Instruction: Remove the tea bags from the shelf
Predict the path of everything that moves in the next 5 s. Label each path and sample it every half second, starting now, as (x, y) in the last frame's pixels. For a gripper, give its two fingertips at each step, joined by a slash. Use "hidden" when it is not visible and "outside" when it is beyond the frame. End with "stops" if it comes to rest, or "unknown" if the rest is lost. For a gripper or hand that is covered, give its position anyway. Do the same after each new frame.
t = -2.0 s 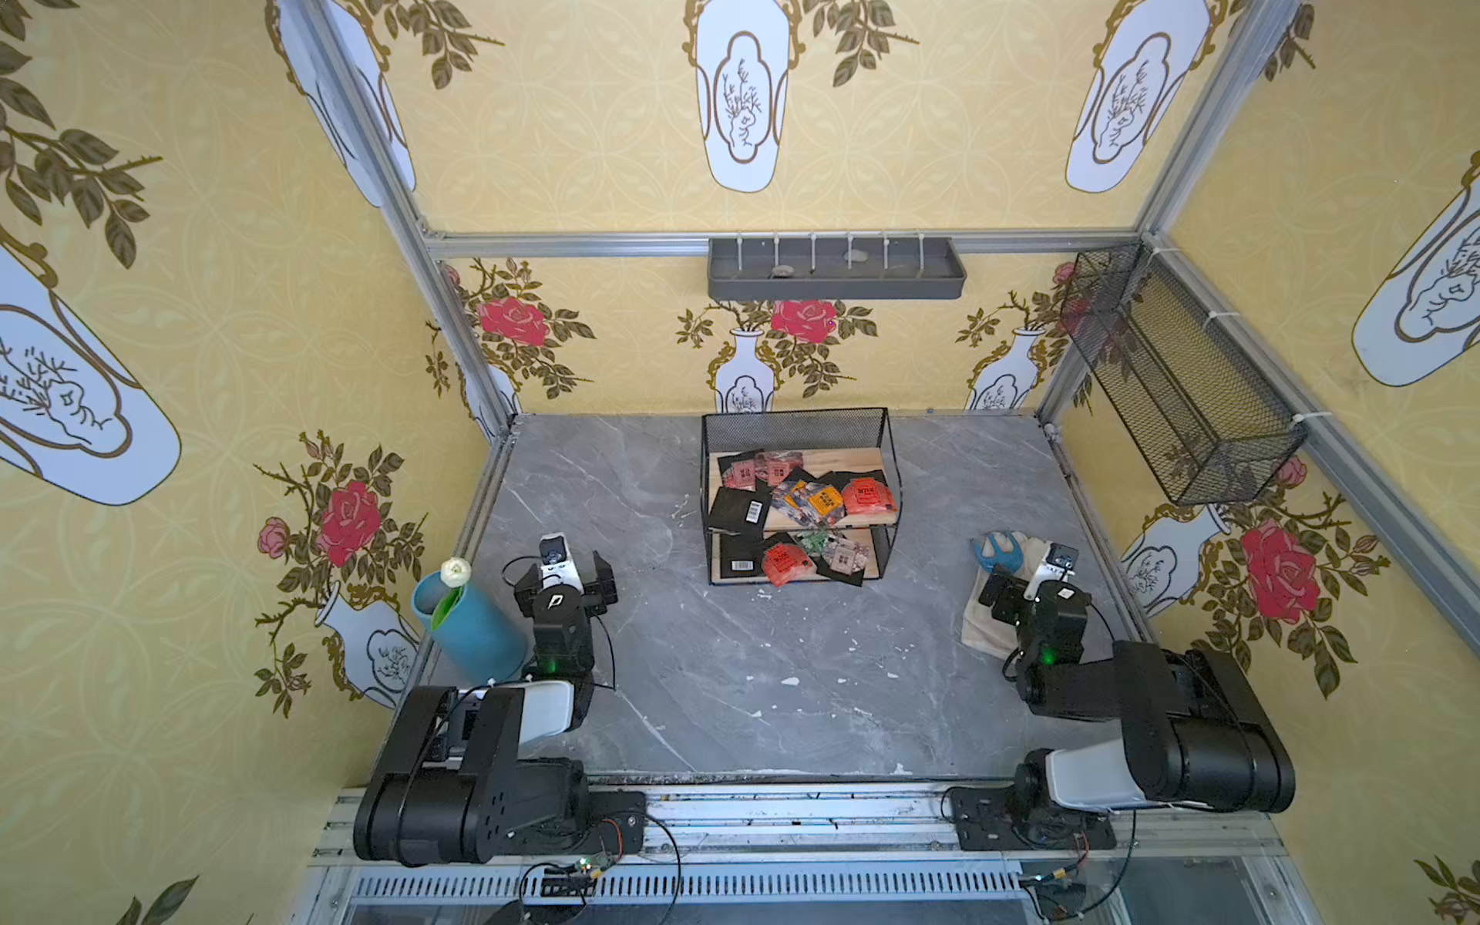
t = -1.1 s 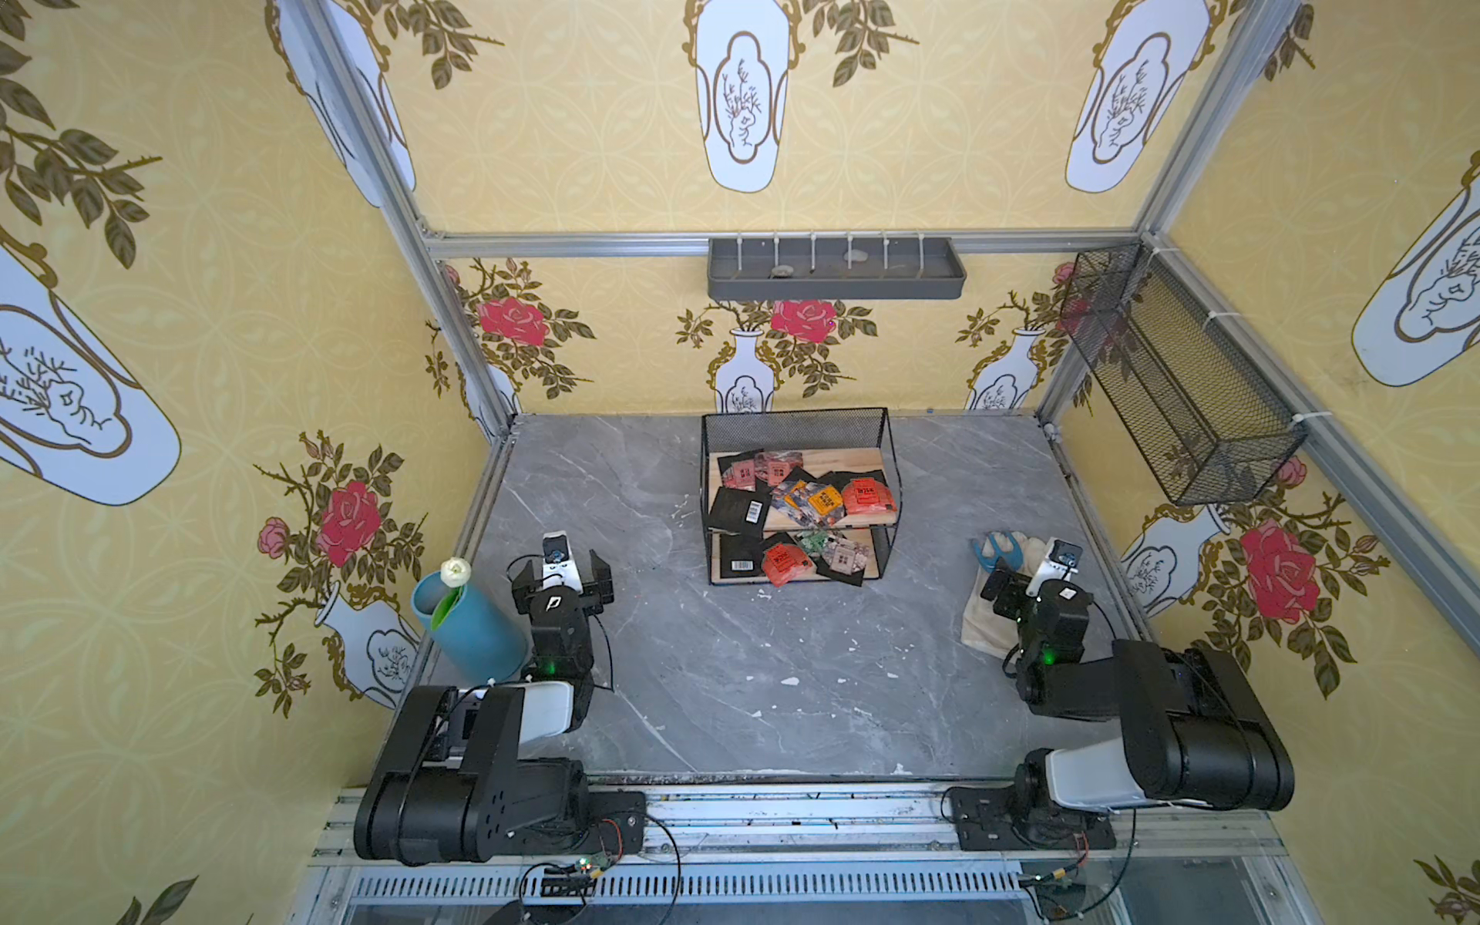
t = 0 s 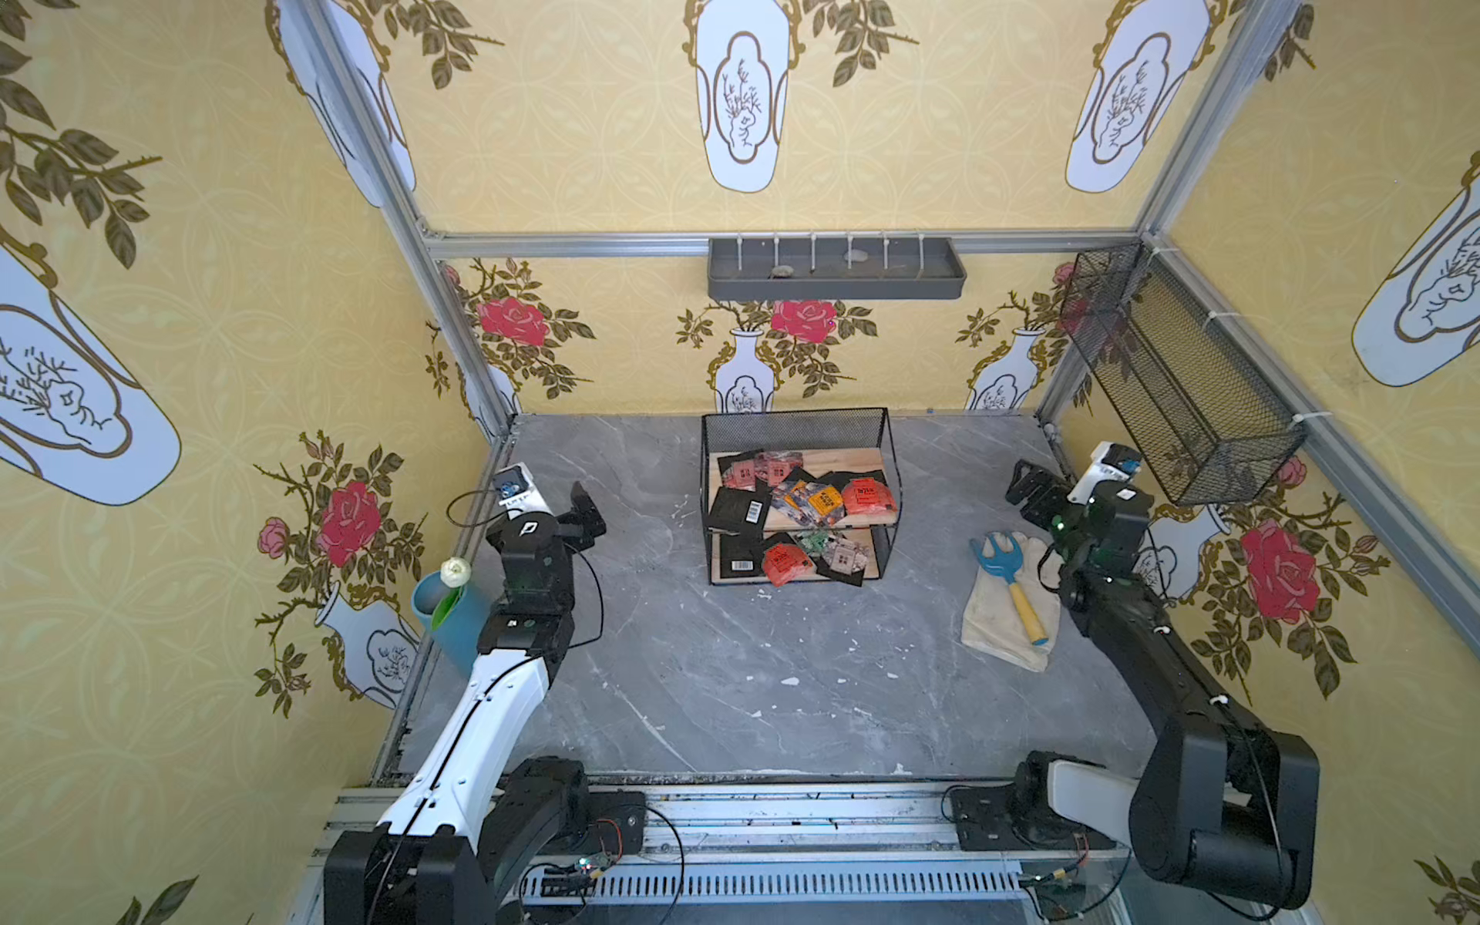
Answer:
robot's left gripper: (518, 508)/(578, 486) (594, 498)/(642, 483) (670, 532)/(706, 530) (724, 557)/(760, 562) (737, 563)/(773, 568) stops
robot's right gripper: (1020, 464)/(1068, 490) (1010, 450)/(1030, 487) (970, 471)/(983, 502) (915, 481)/(928, 506) (890, 479)/(902, 502) (875, 483)/(886, 504) (873, 483)/(883, 501) (875, 486)/(884, 500) (884, 485)/(890, 496) (890, 485)/(893, 489) (905, 479)/(906, 481)

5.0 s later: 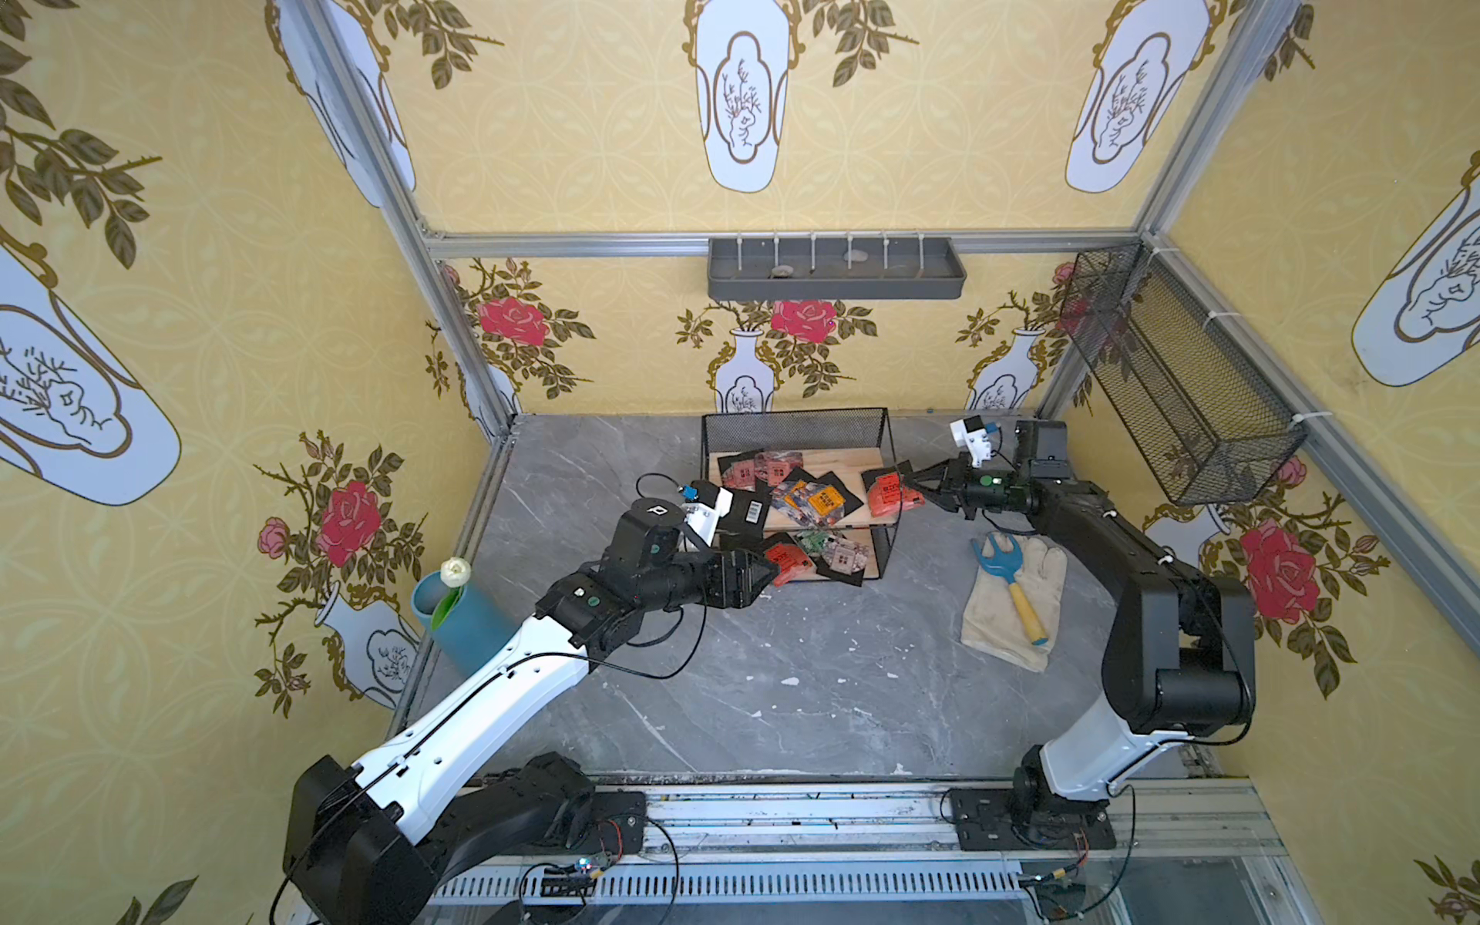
black tea bag with red label: (890, 490) (929, 490) (948, 527) (918, 594) (903, 617) (898, 620) stops
robot's left gripper: (743, 565)/(778, 569) (749, 569)/(783, 573) (764, 581)/(800, 588) (765, 588)/(801, 596) (762, 589)/(799, 597) (762, 590)/(799, 598) (763, 589)/(800, 597) (761, 588)/(798, 596) (755, 587)/(792, 594) (748, 586)/(786, 591) (741, 584)/(781, 589)
robot's right gripper: (905, 479)/(906, 481) (944, 476)/(944, 477) (963, 517)/(964, 518) (930, 584)/(932, 586) (910, 612)/(911, 613) (908, 615)/(912, 618) (909, 610)/(919, 620) (911, 596)/(925, 608) (905, 580)/(924, 594) (901, 558)/(929, 577) (905, 533)/(940, 559)

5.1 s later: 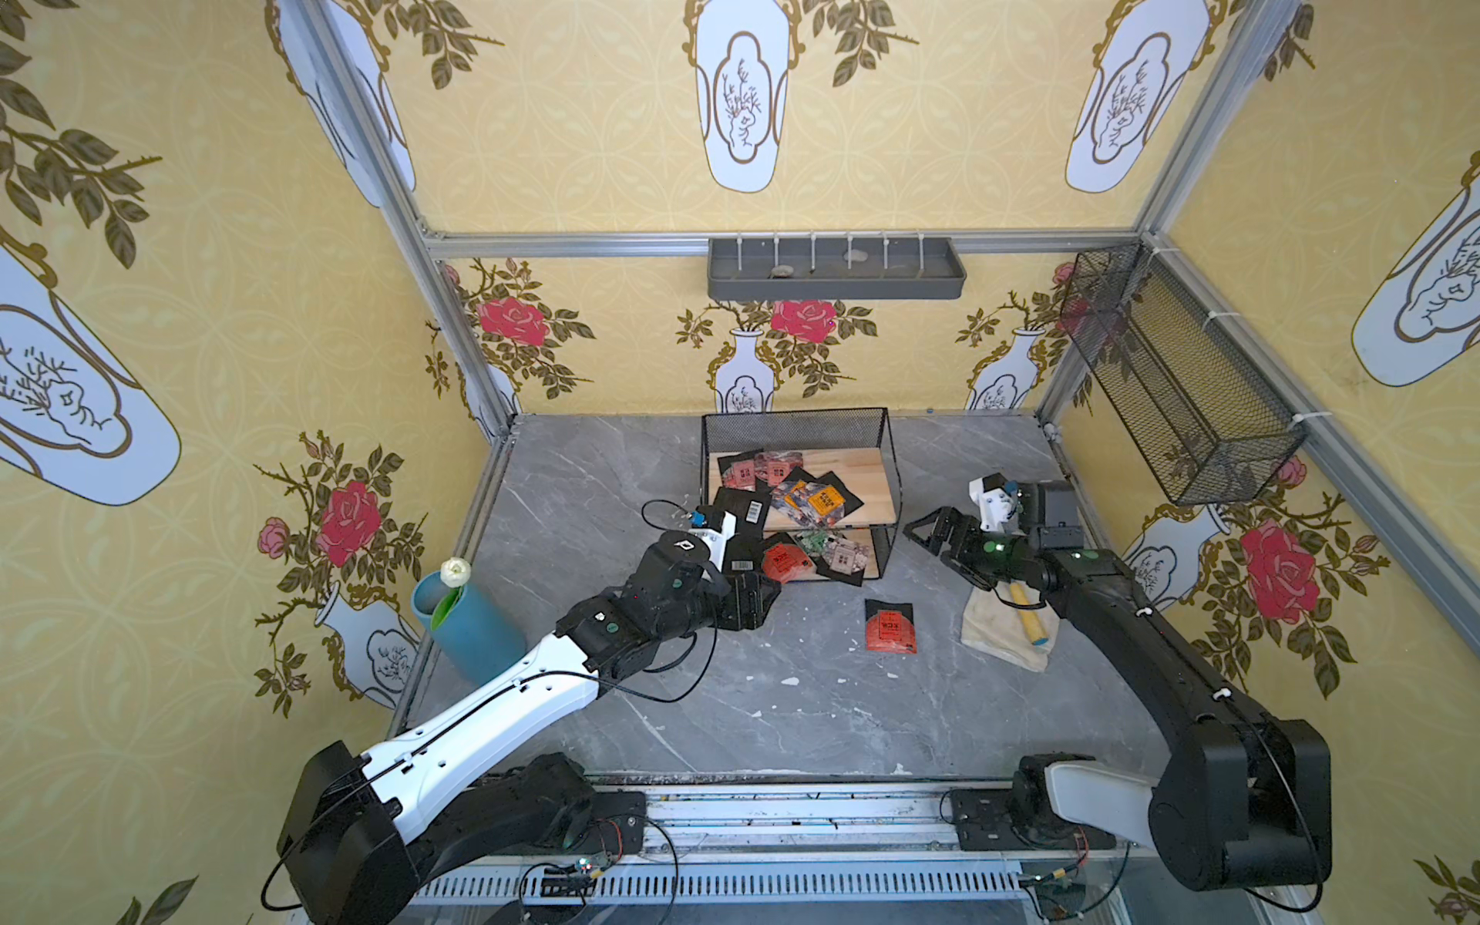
robot's left gripper: (739, 583)/(779, 587) (725, 586)/(766, 586) (709, 598)/(749, 593) (704, 602)/(743, 597) (703, 603)/(742, 597) (701, 605)/(740, 598) (702, 605)/(741, 598) (705, 604)/(743, 598) (705, 601)/(743, 595) (699, 594)/(734, 581) (666, 618)/(701, 599)
robot's right gripper: (905, 530)/(939, 556) (867, 533)/(914, 534) (813, 558)/(861, 522) (800, 543)/(842, 500) (803, 534)/(837, 499) (811, 530)/(834, 507) (817, 527)/(833, 511) (818, 525)/(833, 511) (809, 529)/(834, 505) (777, 551)/(805, 513) (743, 568)/(763, 519)

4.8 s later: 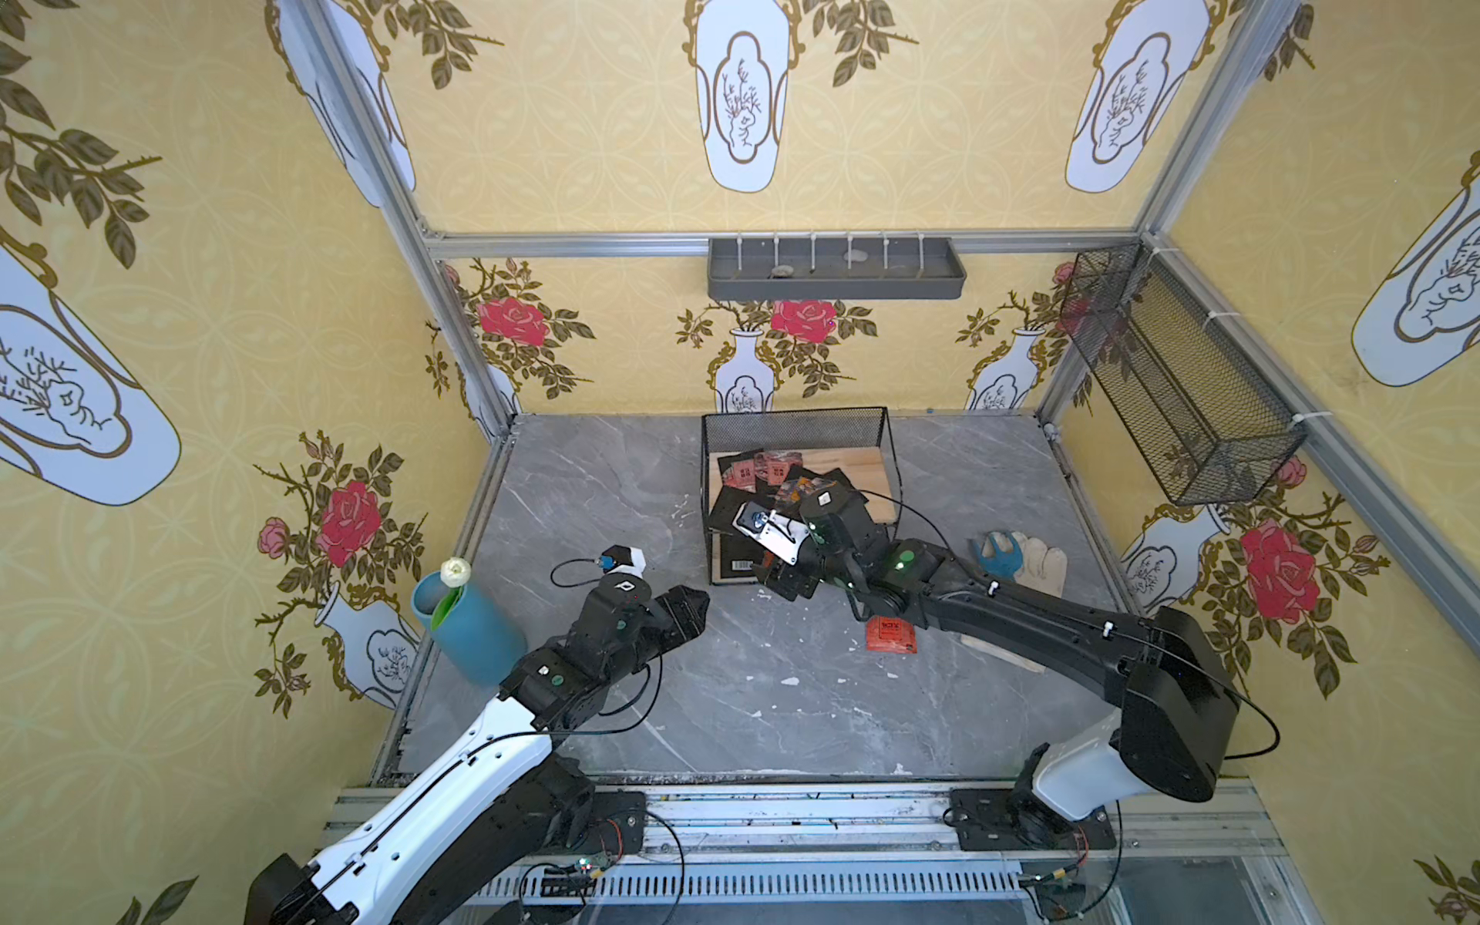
black tea bag with pale pink label: (740, 513) (740, 513) (740, 513) (740, 513) (740, 511) (740, 511) (742, 509) (746, 503) (765, 507) (816, 559) (841, 606)
robot's right gripper: (754, 566)/(777, 520) (735, 567)/(752, 515) (728, 556)/(742, 509) (731, 546)/(741, 517) (735, 538)/(740, 523) (740, 536)/(741, 530) (742, 527)/(743, 526) (747, 508)/(748, 506) (775, 505)/(776, 504) (836, 557)/(837, 556) (856, 609)/(857, 609)

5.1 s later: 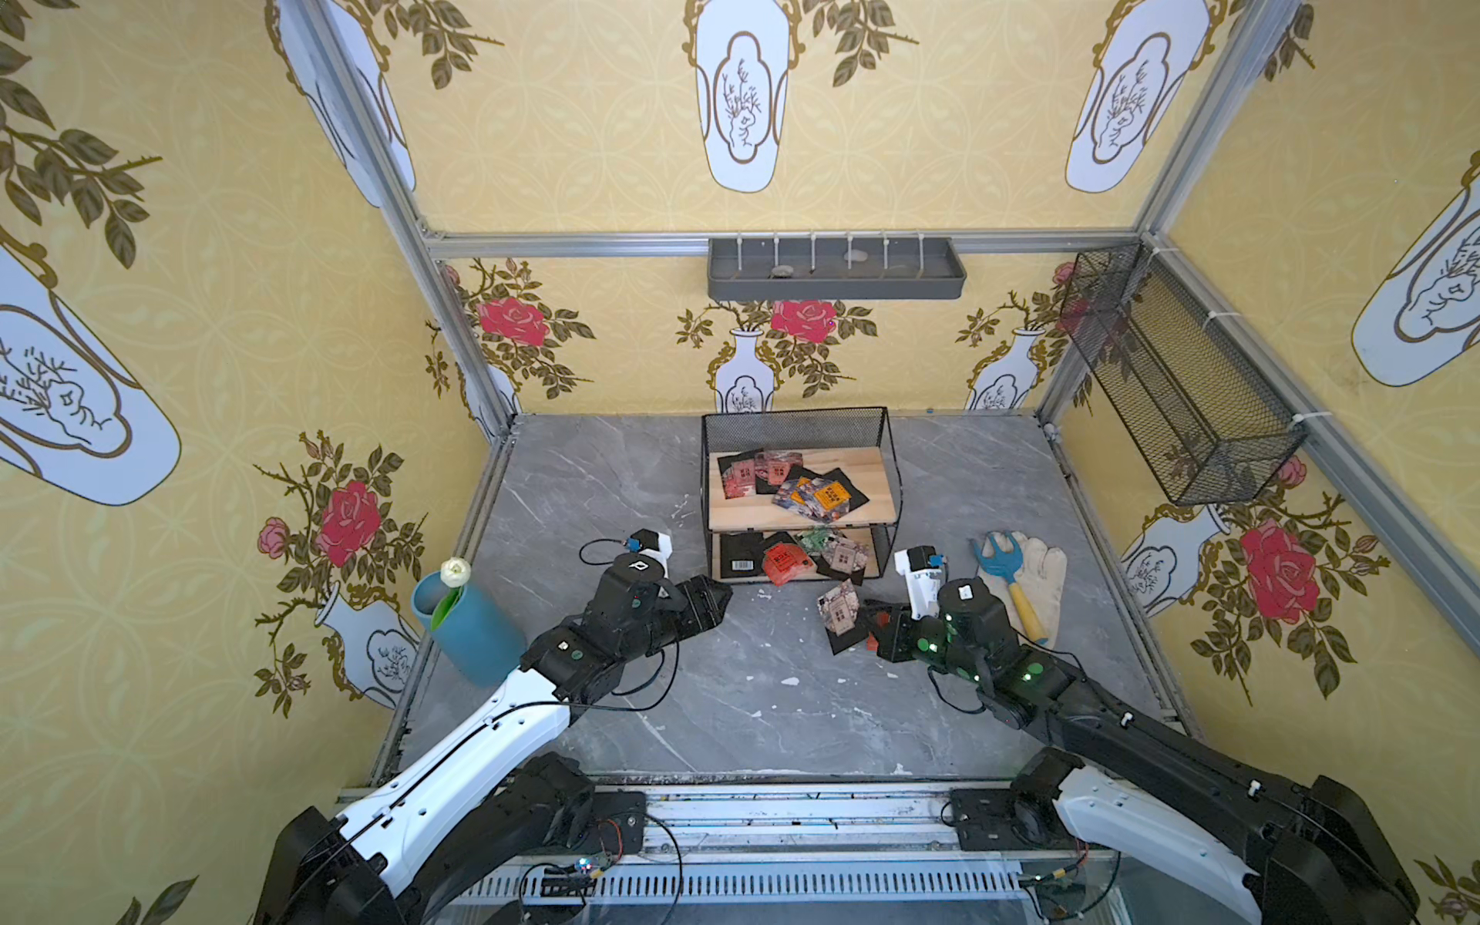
robot's right gripper: (858, 613)/(860, 613) (866, 618)/(867, 618) (861, 625)/(862, 625) (854, 626)/(860, 628) (840, 611)/(853, 613) (821, 588)/(846, 582) (818, 537)/(854, 527) (813, 513)/(852, 503) (819, 492)/(861, 485) (818, 487)/(855, 481) (811, 496)/(847, 490)

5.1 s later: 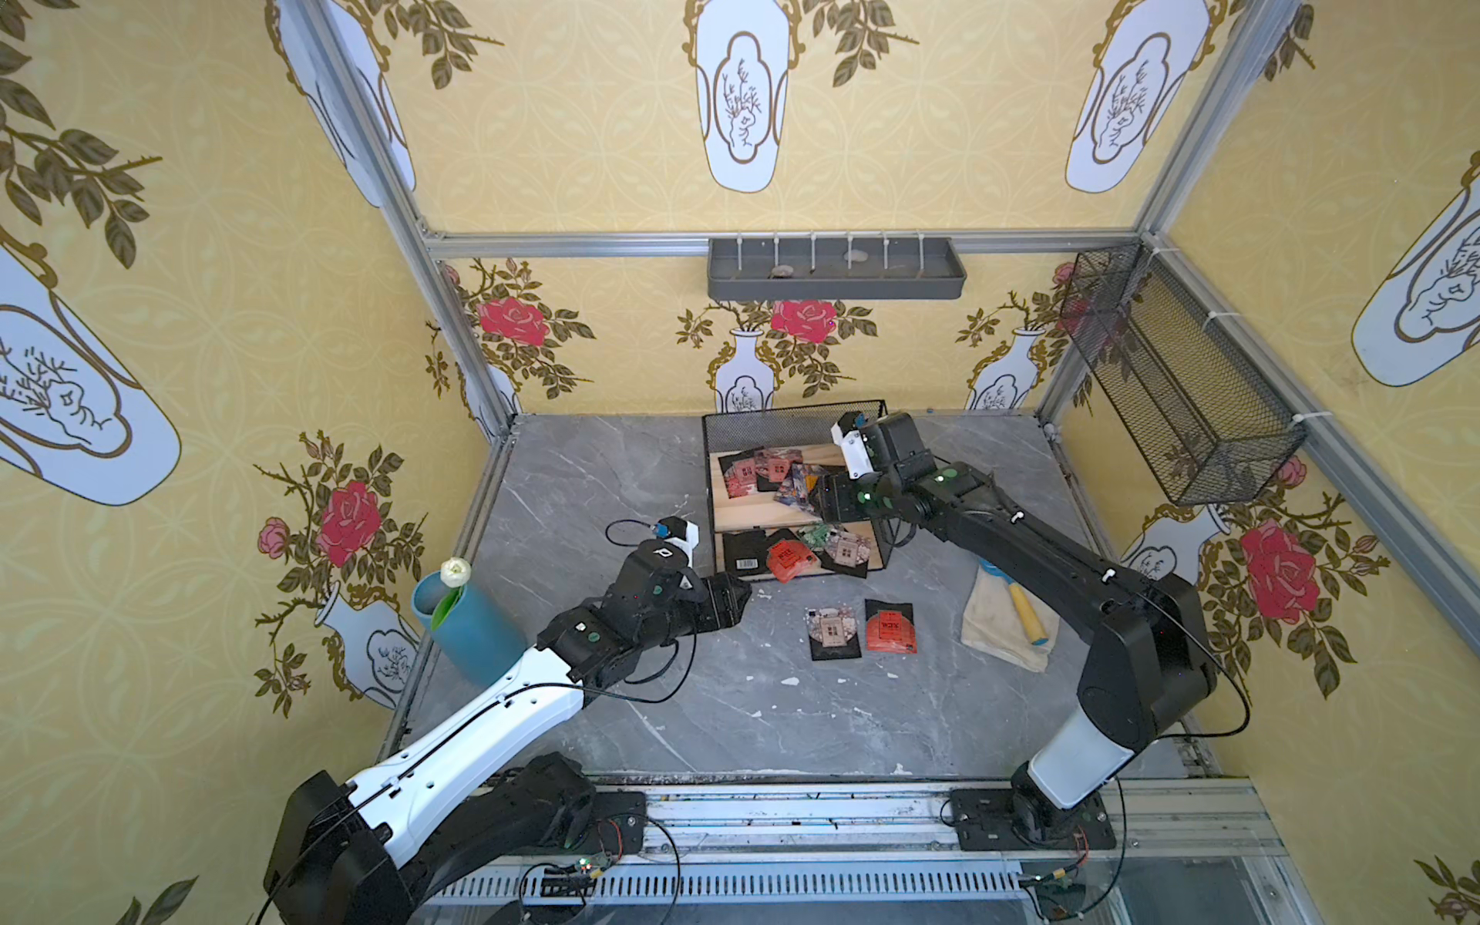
robot's right gripper: (810, 498)/(845, 492) (808, 496)/(847, 488) (807, 483)/(851, 475) (808, 485)/(850, 476) (811, 489)/(843, 481) (814, 501)/(848, 492) (819, 497)/(859, 490) (839, 517)/(873, 529) (825, 511)/(850, 528) (824, 508)/(838, 519) (826, 511)/(829, 513)

